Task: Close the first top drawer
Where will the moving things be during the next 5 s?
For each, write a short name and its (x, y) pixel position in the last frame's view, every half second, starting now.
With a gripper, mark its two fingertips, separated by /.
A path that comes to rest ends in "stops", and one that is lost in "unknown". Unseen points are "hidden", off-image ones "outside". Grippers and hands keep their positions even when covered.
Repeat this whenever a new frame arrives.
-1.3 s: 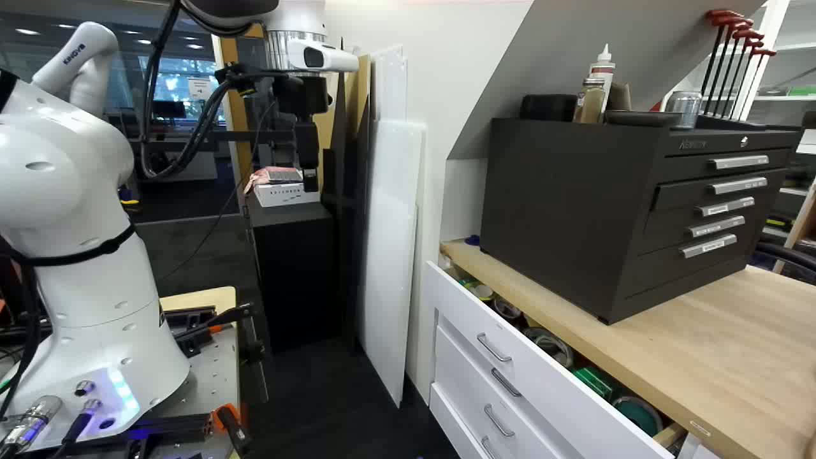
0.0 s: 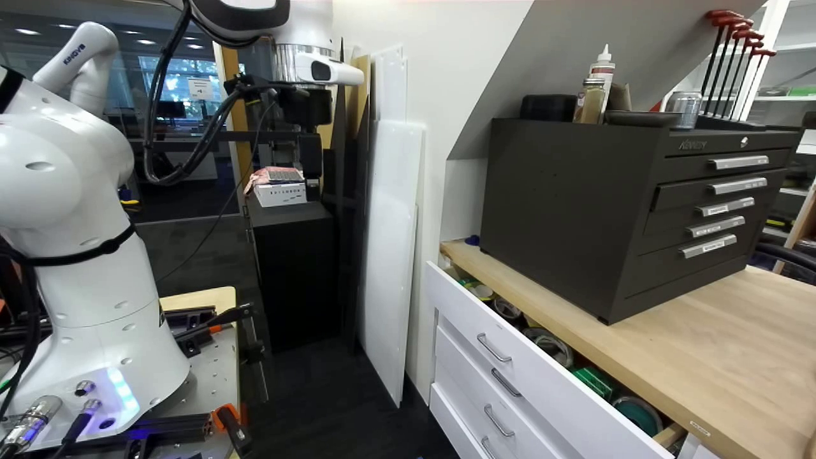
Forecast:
gripper: (316, 200)/(313, 188) (342, 221)/(336, 209) (376, 237)/(364, 225) (413, 261)/(397, 247) (439, 259)/(421, 246) (439, 259)/(422, 246) (438, 275)/(417, 261) (456, 289)/(428, 276) (462, 290)/(429, 282) (466, 288)/(431, 283) (482, 294)/(448, 287)

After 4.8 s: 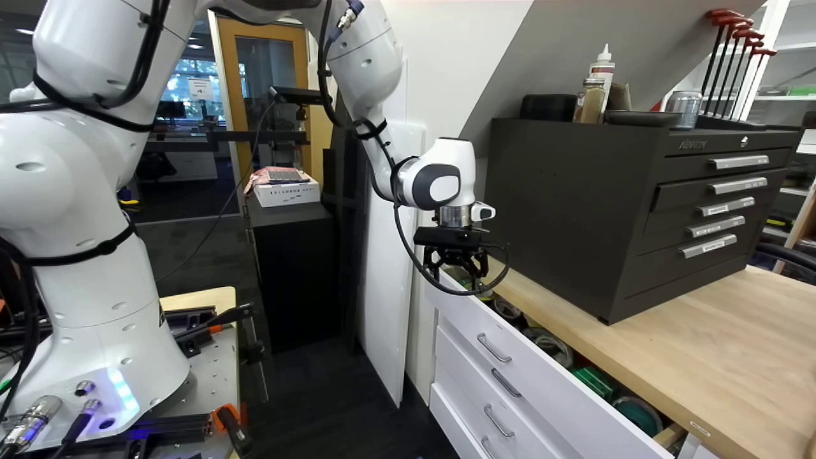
white drawer with metal handle: (538, 370) (538, 370) (538, 370) (538, 370) (538, 370) (538, 370) (538, 370) (540, 369) (548, 367) (557, 365) (560, 365)
gripper: (474, 289)/(440, 284) (493, 302)/(462, 292) (497, 315)/(472, 299) (496, 320)/(472, 304) (493, 343)/(470, 324) (500, 343)/(477, 324) (501, 349)/(479, 329) (509, 347)/(487, 329) (517, 345)/(494, 327) (526, 342)/(503, 324) (519, 328)/(496, 312)

